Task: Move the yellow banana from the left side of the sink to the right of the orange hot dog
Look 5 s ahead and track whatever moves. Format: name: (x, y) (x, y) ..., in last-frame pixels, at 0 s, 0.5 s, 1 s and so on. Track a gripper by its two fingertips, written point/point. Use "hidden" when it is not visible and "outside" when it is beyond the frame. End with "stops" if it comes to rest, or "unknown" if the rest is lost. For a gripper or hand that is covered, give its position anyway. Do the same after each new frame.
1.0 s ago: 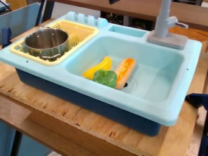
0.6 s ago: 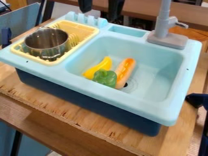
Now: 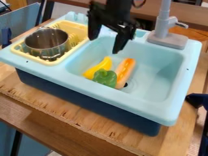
yellow toy banana: (98, 69) (98, 69) (98, 69) (98, 69) (98, 69) (98, 69) (98, 69) (98, 69) (98, 68) (97, 64) (94, 47)
black robot gripper: (92, 40)/(115, 53) (89, 45)/(113, 57) (80, 45)/(104, 54) (89, 55)/(113, 65) (91, 60)/(113, 70) (90, 62)/(112, 72) (88, 62)/(109, 71) (90, 67)/(112, 75) (94, 67)/(112, 74) (96, 62)/(107, 67) (93, 43)/(104, 48)

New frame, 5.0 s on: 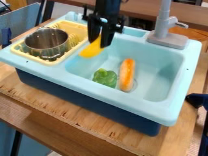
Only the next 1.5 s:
yellow toy banana: (94, 47) (128, 56) (136, 69) (144, 82)
black robot gripper: (93, 43)/(104, 48) (125, 52)/(138, 56) (133, 67)/(146, 69) (140, 82)/(153, 83)

